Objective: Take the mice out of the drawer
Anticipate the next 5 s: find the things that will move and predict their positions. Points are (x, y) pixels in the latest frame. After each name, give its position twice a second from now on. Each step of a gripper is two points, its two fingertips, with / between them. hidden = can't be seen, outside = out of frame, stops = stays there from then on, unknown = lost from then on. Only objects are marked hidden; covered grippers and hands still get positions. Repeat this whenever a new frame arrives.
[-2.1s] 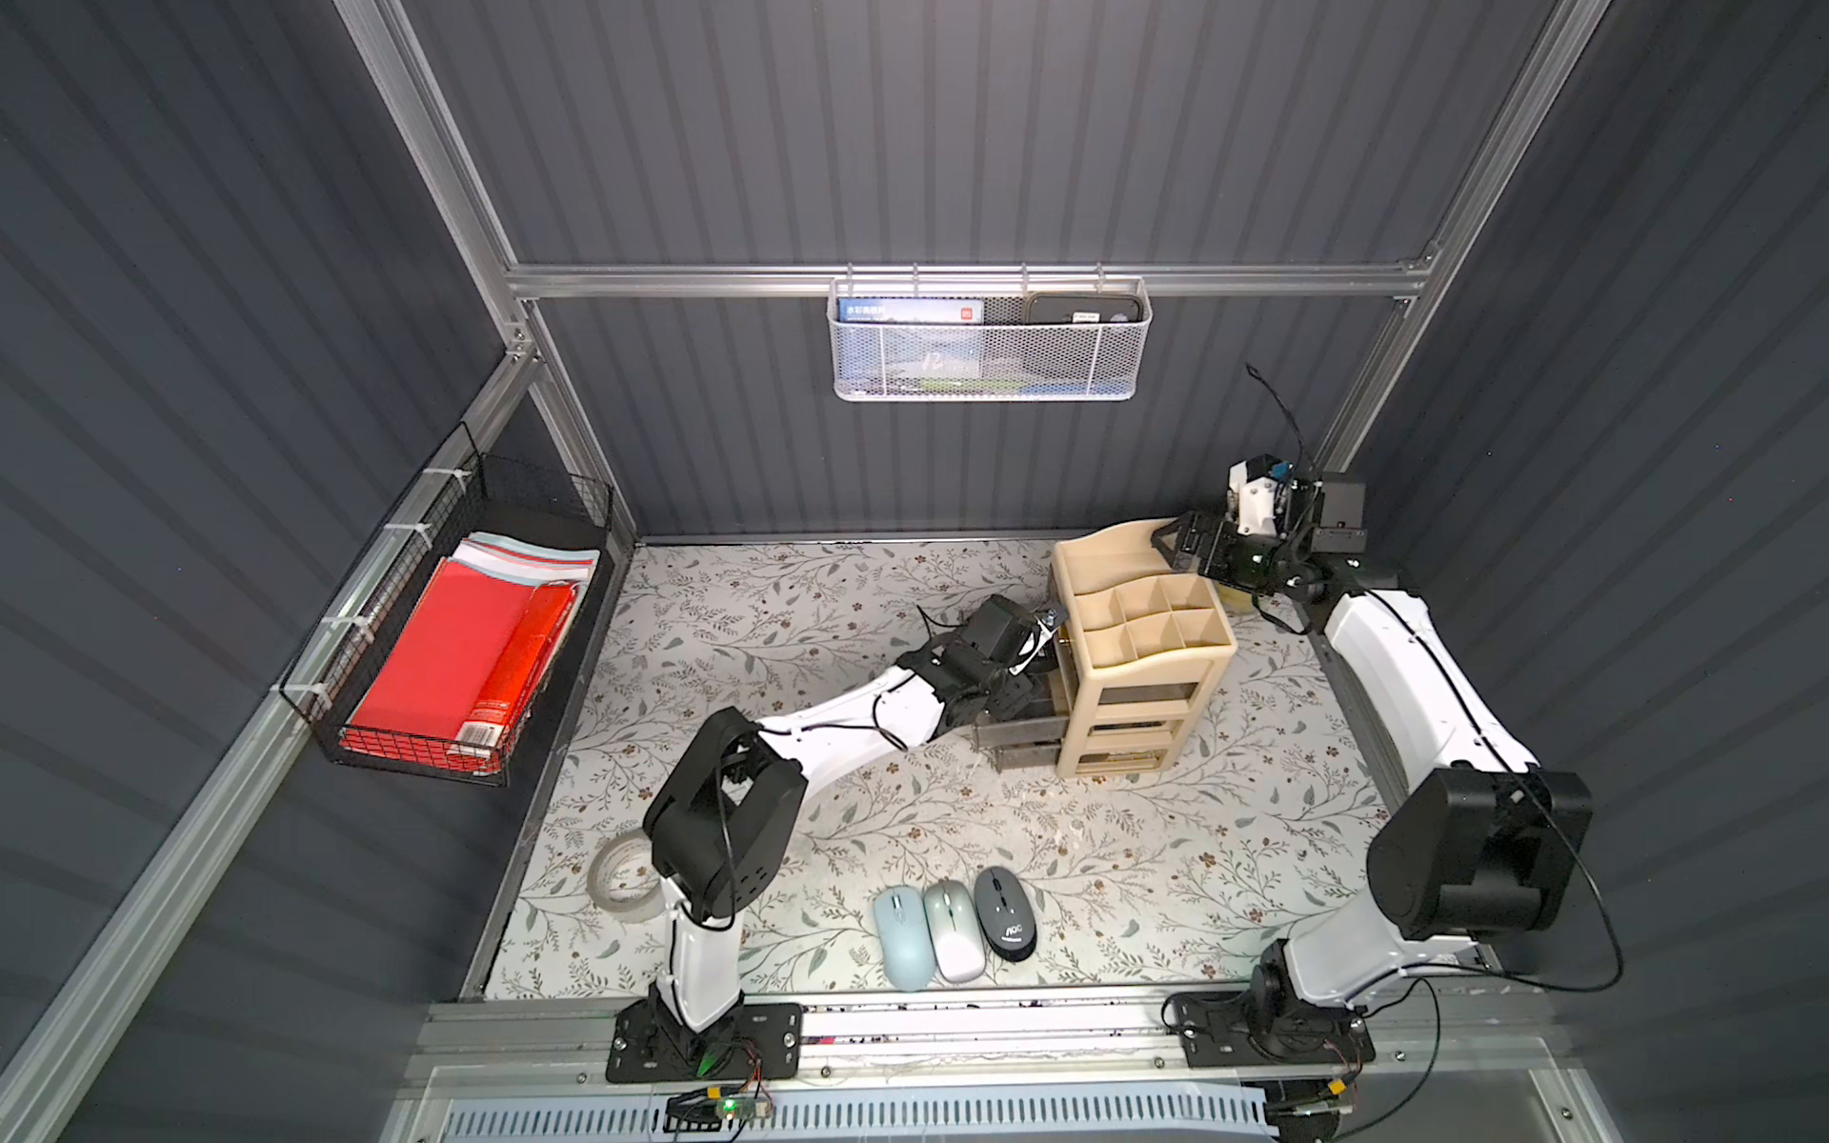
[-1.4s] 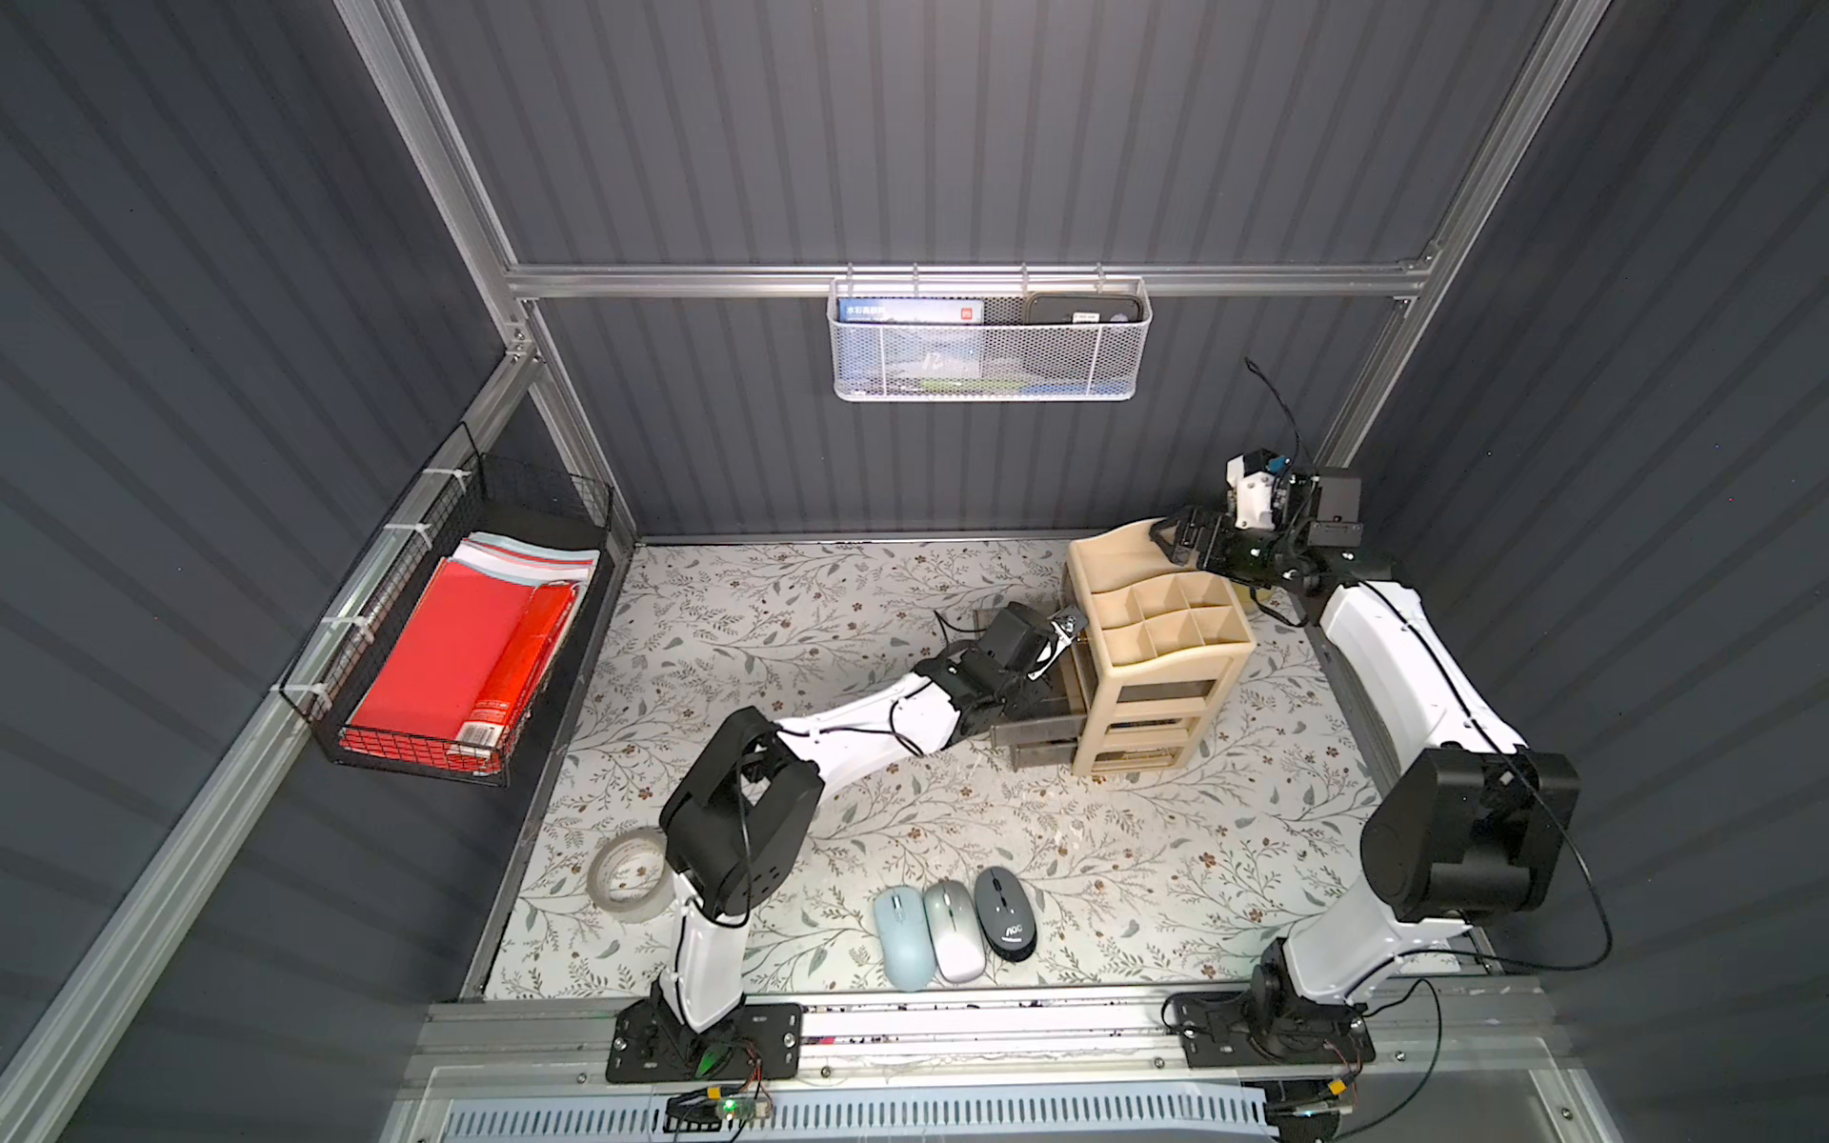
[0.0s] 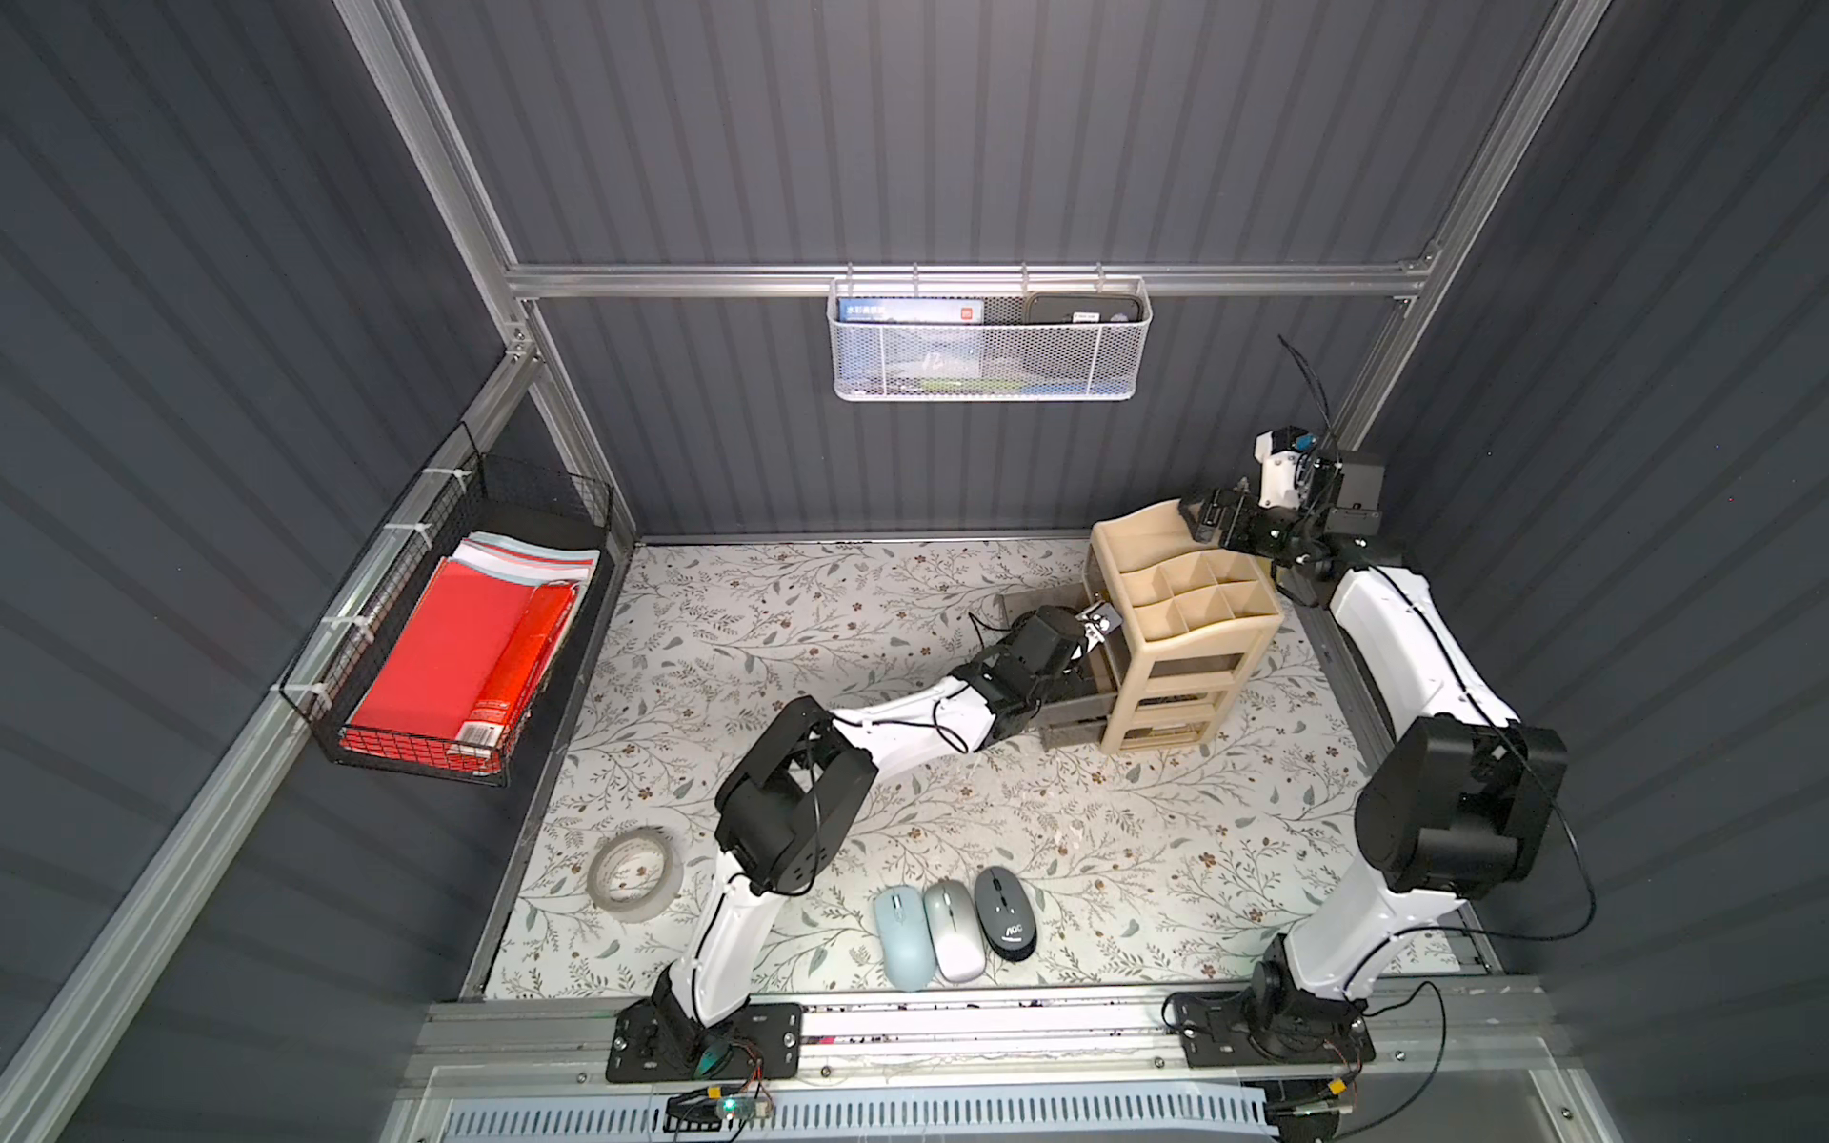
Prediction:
beige desk organizer: (1178, 629) (1140, 638) (1117, 643) (1117, 643) (1120, 638) (1117, 637) (1116, 637) (1127, 641) (1142, 646) stops
translucent gray middle drawer: (1060, 663) (1041, 692) (1025, 709) (1009, 702) (1006, 700) (1006, 700) (1007, 700) (1017, 697) (1025, 688) stops
translucent gray bottom drawer: (1077, 697) (1056, 713) stops
robot's left gripper: (1054, 642)/(1058, 647) (1029, 674)/(1030, 675) (1006, 641)/(1006, 642) (827, 563)/(904, 567) (834, 586)/(898, 577) (853, 596)/(913, 587) (865, 635)/(921, 625) (873, 679)/(929, 664) (915, 658)/(972, 647) (911, 650)/(969, 637) (897, 645)/(957, 631)
robot's right gripper: (1175, 508)/(1231, 519) (1130, 514)/(1181, 523) (1096, 515)/(1145, 524) (1084, 476)/(1161, 456) (1006, 627)/(1051, 558) (1018, 701)/(1024, 626) (1000, 705)/(1001, 634) (993, 707)/(989, 638) (993, 667)/(992, 635) (992, 654)/(993, 632) (980, 629)/(985, 609)

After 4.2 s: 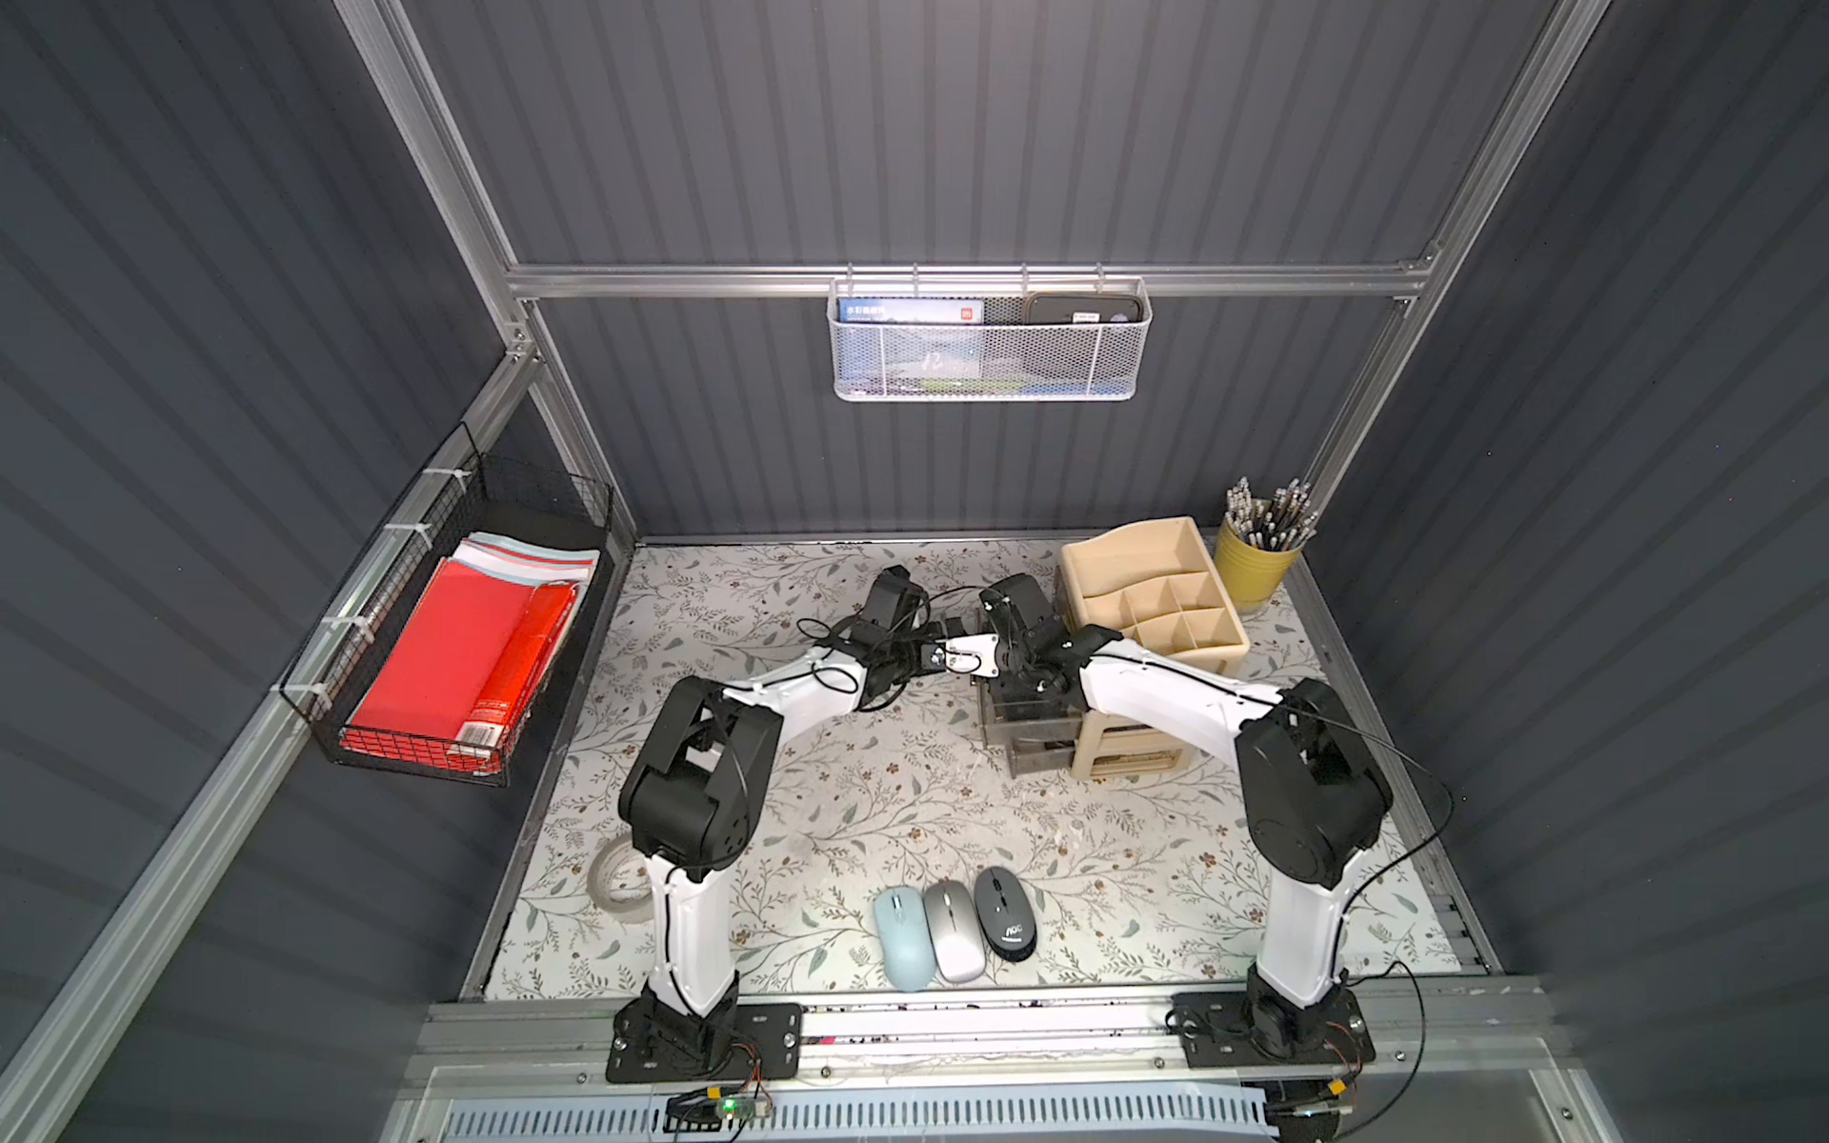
robot's left gripper: (913, 653)/(970, 640) (906, 651)/(964, 637) (884, 636)/(943, 622) (873, 631)/(933, 619) (871, 631)/(932, 625) (931, 565)/(991, 592) (1017, 628)/(1060, 684) (1003, 654)/(1039, 709) (1020, 670)/(1053, 718) (1042, 677)/(1075, 726) (1036, 674)/(1073, 710)
robot's right gripper: (991, 656)/(991, 633) (991, 646)/(993, 624) (986, 649)/(990, 634) (981, 680)/(1003, 651) (972, 631)/(1005, 610) (1170, 506)/(1215, 515) (1164, 538)/(1214, 555) (1143, 545)/(1184, 564) (1137, 534)/(1176, 552) (1137, 523)/(1179, 537) (1137, 519)/(1182, 529)

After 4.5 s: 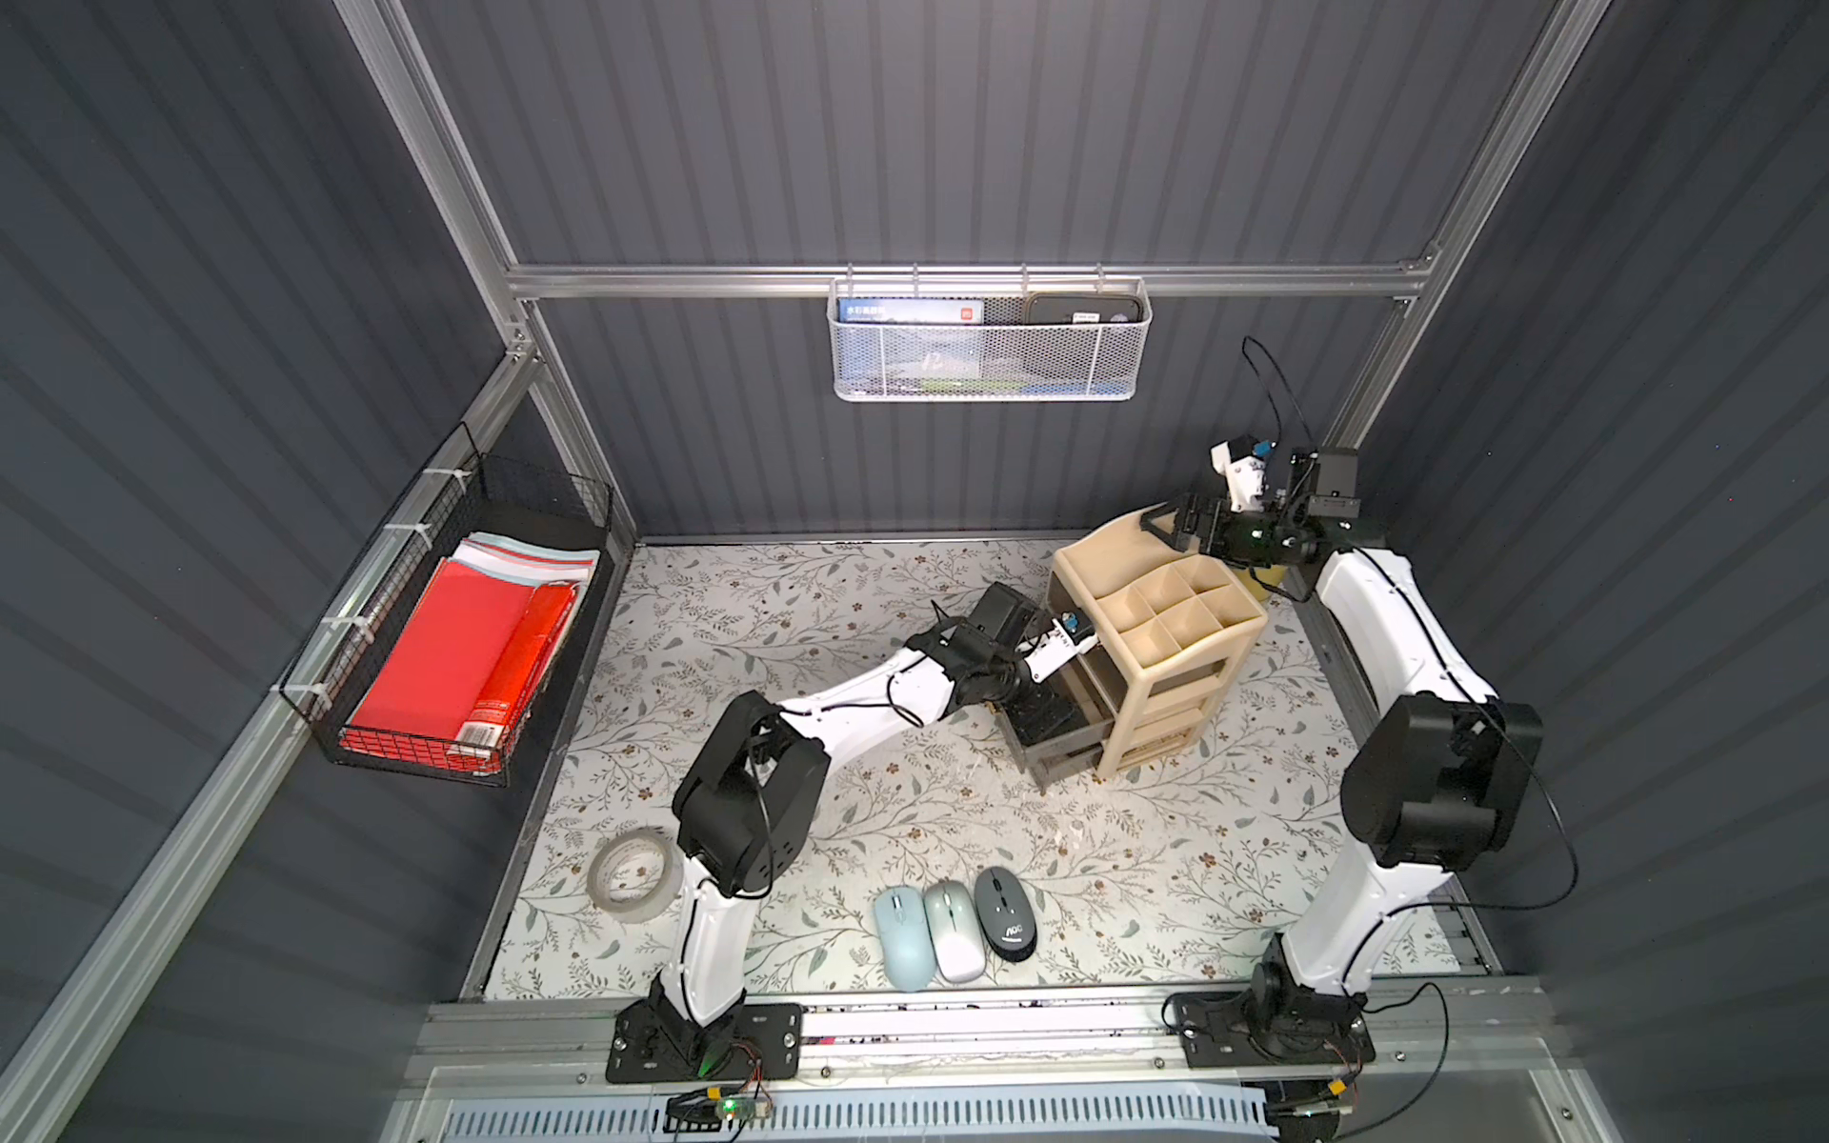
robot's left gripper: (1042, 677)/(1075, 726) (1036, 674)/(1073, 710) (986, 625)/(1046, 647) (861, 567)/(930, 555) (827, 583)/(888, 563) (833, 586)/(893, 567) (835, 584)/(895, 566) (836, 584)/(896, 565) stops
robot's right gripper: (1137, 523)/(1179, 537) (1137, 519)/(1182, 529) (1132, 527)/(1185, 537) (1100, 443)/(1164, 431) (956, 656)/(999, 631) (982, 696)/(1021, 674) (990, 720)/(1033, 695) (998, 722)/(1019, 709) (1001, 672)/(1025, 657) (1057, 926)/(1083, 913) (1113, 915)/(1152, 908)

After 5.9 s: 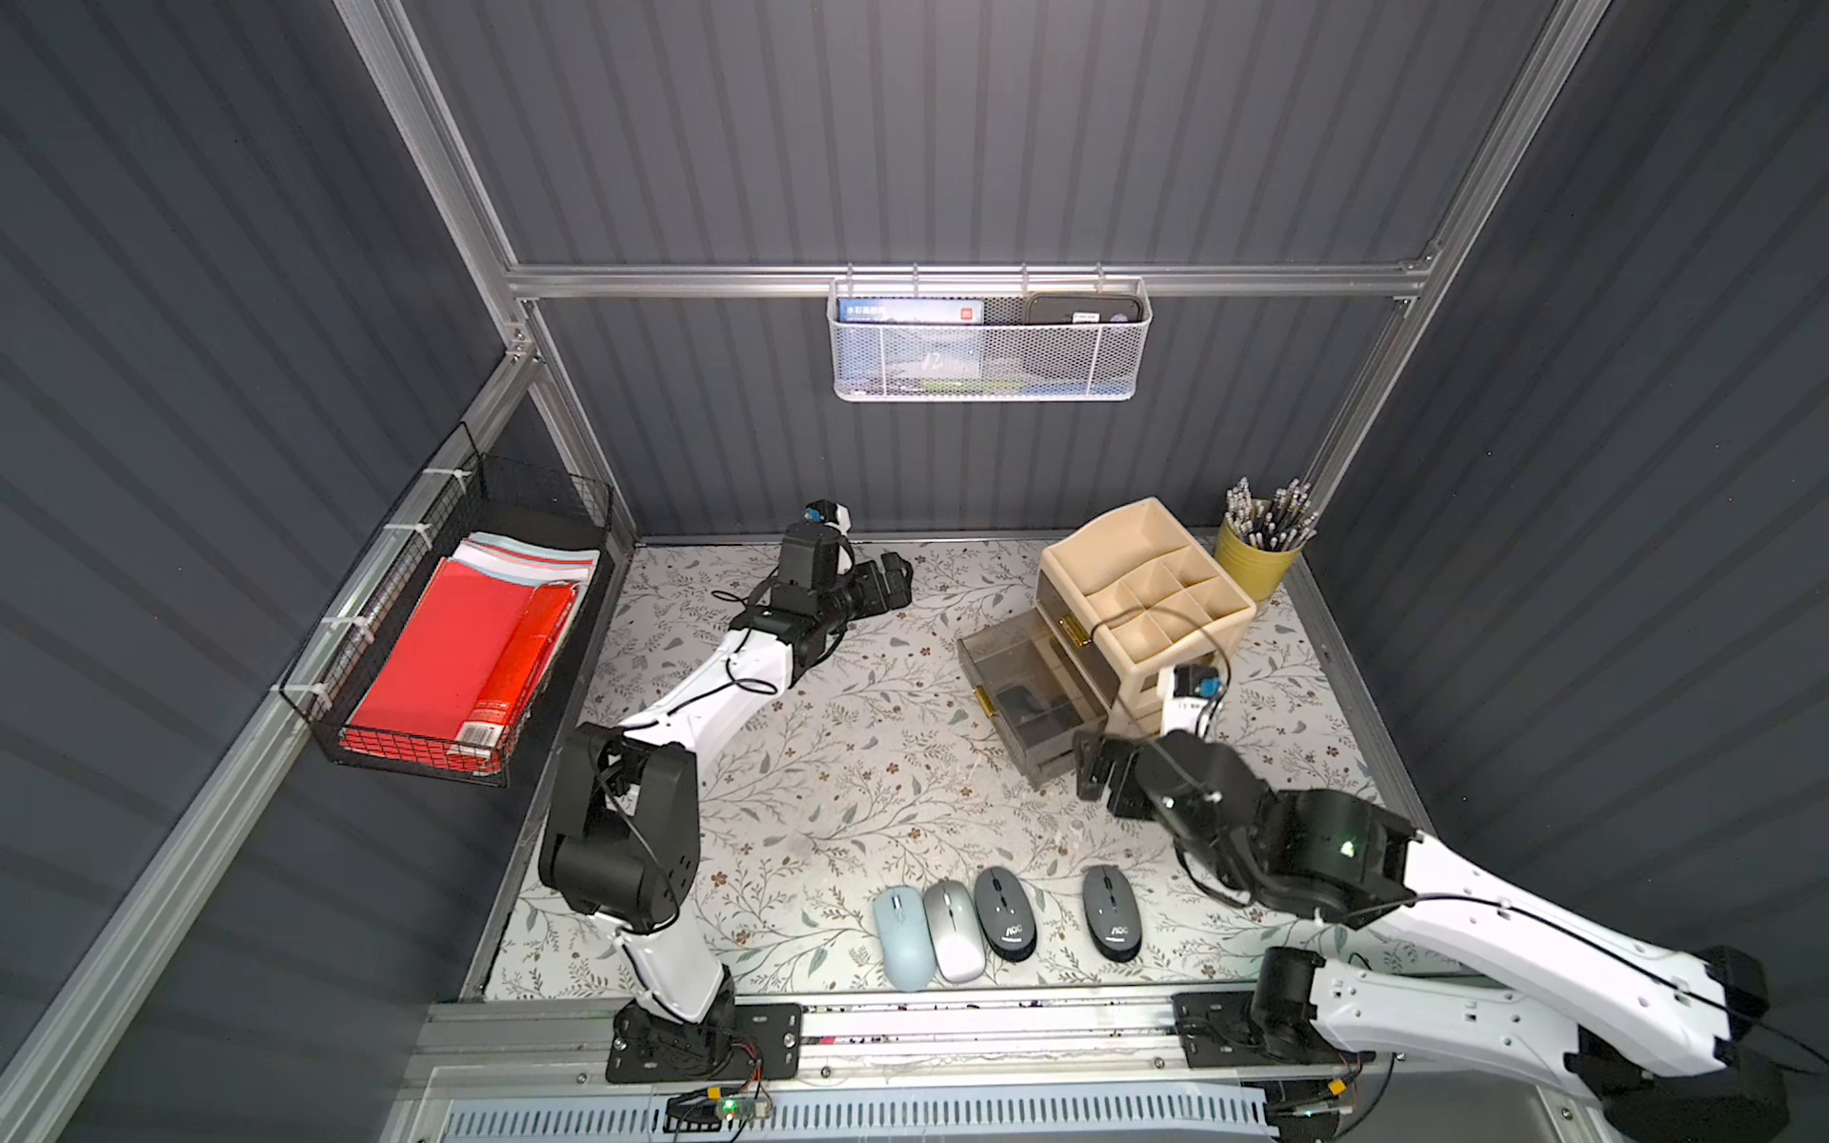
beige desk organizer: (1140, 634) (1140, 634) (1128, 634) (1109, 629) (1089, 637) (1075, 643) (1075, 643) (1075, 643) (1053, 643) (1038, 637) (1036, 634)
translucent gray middle drawer: (1029, 694) (1029, 694) (1044, 689) (1083, 663) (1069, 669) (1055, 674) (1055, 674) (1055, 674) (1036, 670) (1023, 662) (1022, 660)
translucent gray bottom drawer: (1057, 717) (1057, 717) (1045, 720) (1015, 720) (989, 726) (969, 729) (969, 729) (969, 729) (948, 715) stops
black mouse: hidden hidden (1017, 726) (992, 723) (966, 726) (949, 729) (949, 729) (949, 729) (928, 712) (913, 698) (913, 704)
black mouse: hidden hidden hidden (1037, 729) (1015, 734) (997, 740) (997, 740) (997, 740) (974, 728) (956, 713) (955, 714)
robot's left gripper: (854, 583)/(912, 568) (869, 649)/(933, 641) (914, 705)/(981, 702) (959, 673)/(1024, 674) (931, 655)/(999, 657) (872, 658)/(939, 644) (881, 680)/(942, 660) (897, 714)/(944, 701) (894, 673)/(908, 671) (880, 646)/(884, 646) (881, 666)/(884, 665)
robot's right gripper: (1075, 738)/(1153, 748) (1223, 482)/(1299, 513) (1194, 536)/(1241, 568) (1155, 529)/(1197, 554) (1138, 537)/(1181, 560) (1124, 542)/(1168, 564) (1127, 543)/(1172, 565) (1125, 542)/(1172, 564) (1116, 545)/(1163, 565) (1108, 614)/(1163, 634) (1001, 541)/(1063, 524)

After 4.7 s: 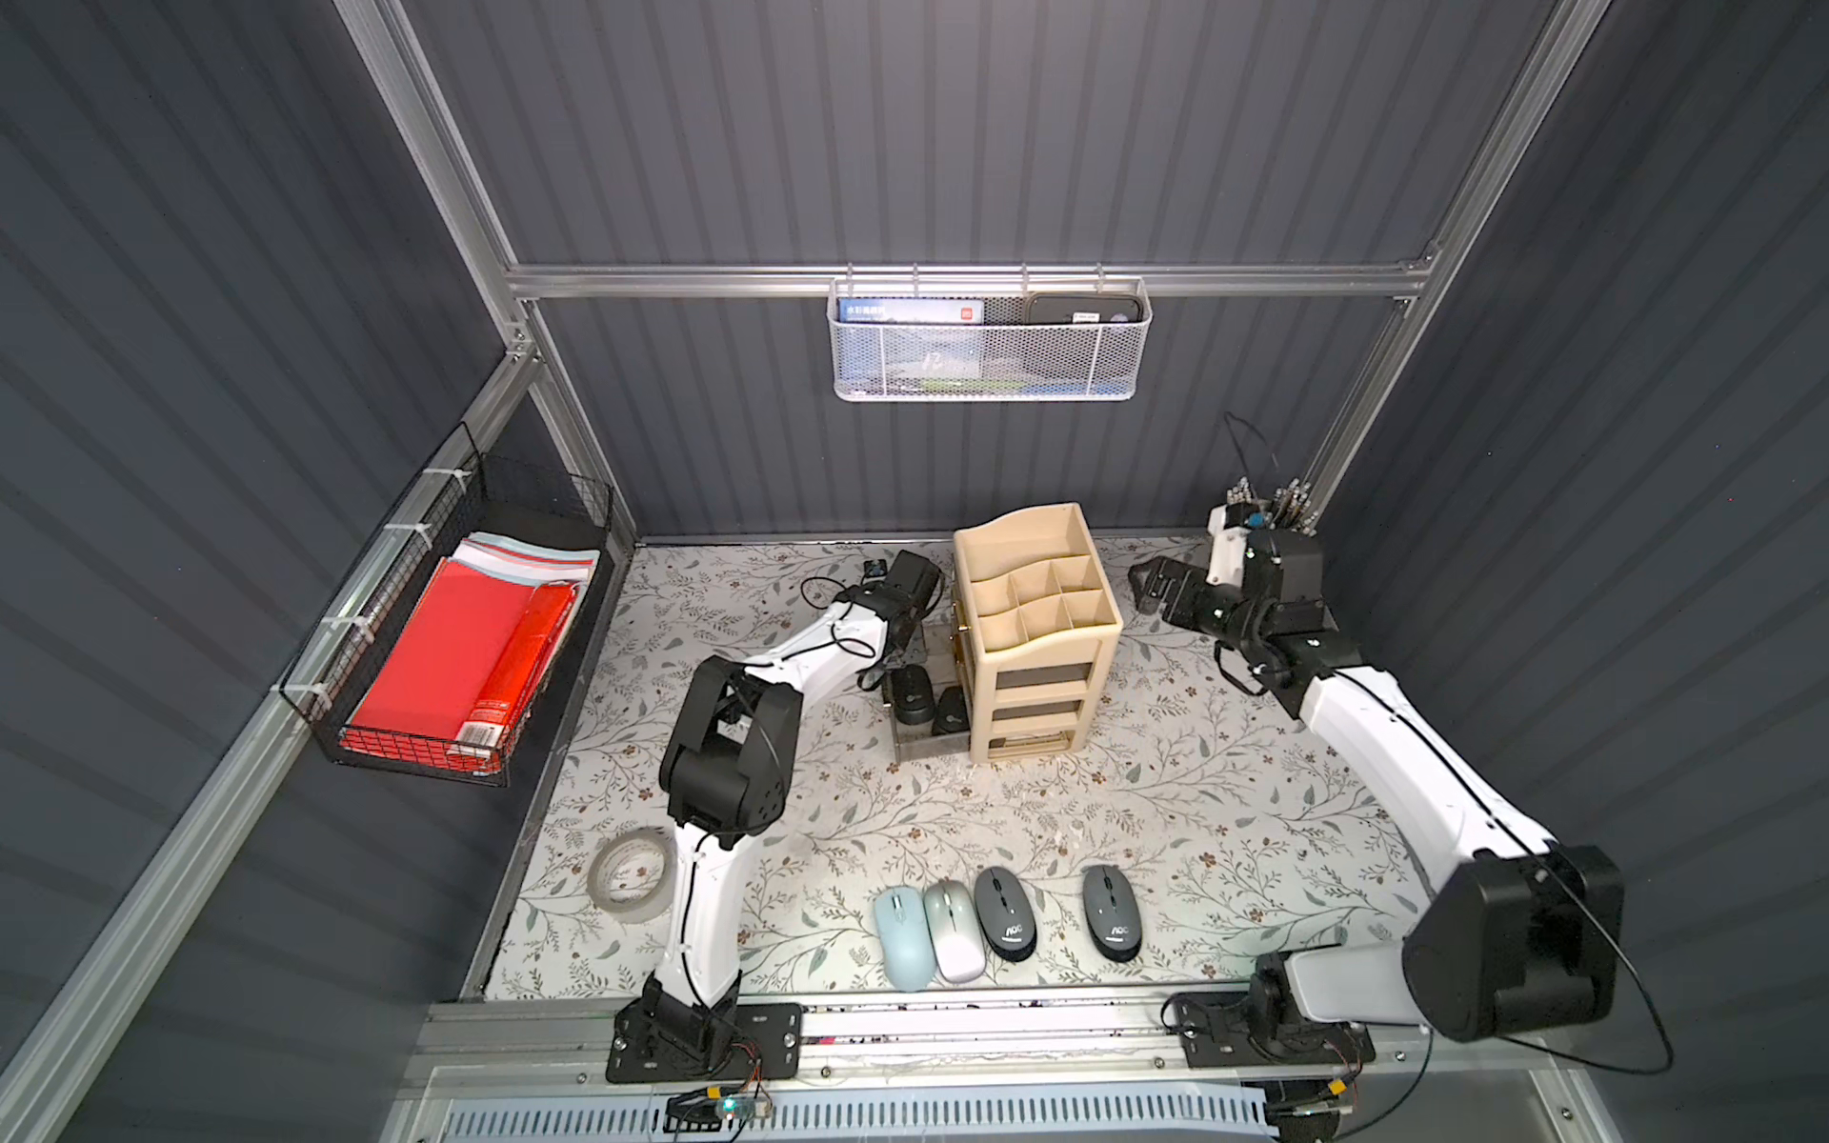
beige desk organizer: (1034, 634) (1037, 634) (1041, 630) (1043, 615) (1043, 614) (1044, 611) (1046, 606) (1046, 600) (1043, 587) (1036, 580) (1026, 573)
translucent gray middle drawer: (1020, 660) (1023, 660) (1026, 657) (1026, 646) (1026, 646) (1027, 643) (1029, 638) (1029, 632) (1026, 621) (1020, 616) (1012, 613)
black mouse: (952, 709) (957, 717) (961, 715) (971, 709) (972, 711) (977, 708) (980, 703) (978, 698) (980, 689) stops
robot's left gripper: (882, 652)/(886, 651) (882, 671)/(888, 669) (876, 666)/(885, 663) (805, 589)/(868, 563) (760, 589)/(826, 563) (760, 591)/(826, 567) (763, 606)/(828, 583) stops
robot's right gripper: (1129, 572)/(1189, 589) (904, 622)/(963, 595) (877, 689)/(943, 665) (901, 670)/(945, 652) (896, 691)/(928, 674) (926, 686)/(961, 670) (930, 687)/(964, 669) (919, 708)/(964, 677) (916, 707)/(958, 669) (922, 704)/(955, 666) (928, 711)/(948, 680)

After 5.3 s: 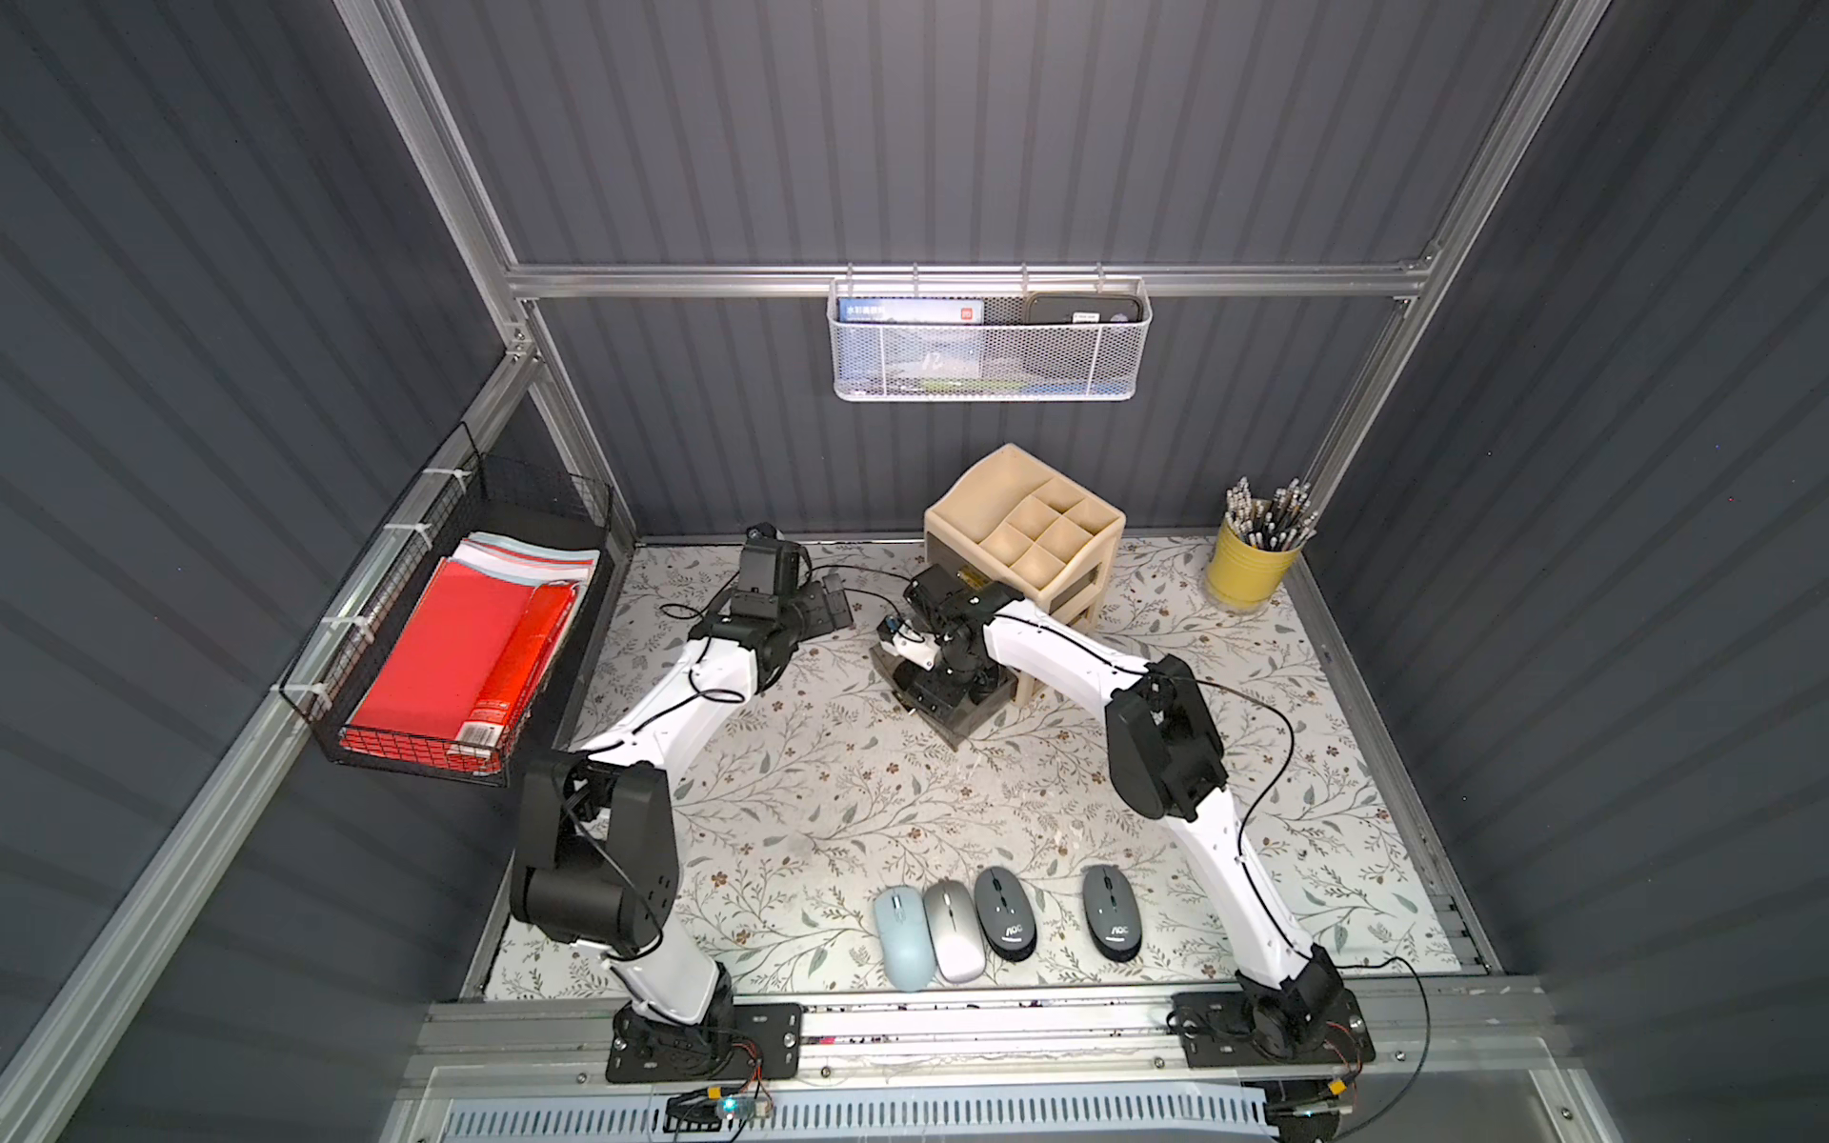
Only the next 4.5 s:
black mouse: (926, 683) (931, 678) (933, 673) (977, 742) (1049, 866) (1056, 899) stops
robot's left gripper: (773, 614)/(837, 594) (772, 614)/(836, 594) (773, 613)/(837, 595) (771, 614)/(835, 596) (775, 610)/(839, 592) (777, 606)/(841, 588) (779, 609)/(843, 591) (902, 614)/(905, 614) (932, 635)/(933, 635) (948, 627)/(949, 627)
robot's right gripper: (923, 718)/(950, 678) (932, 702)/(950, 678) (927, 676)/(950, 651) (953, 774)/(979, 747) (1047, 892)/(1086, 884) (1036, 919)/(1078, 917) (1028, 894)/(1101, 891) (1129, 530)/(1207, 551) (1118, 500)/(1178, 514) (1107, 497)/(1151, 517)

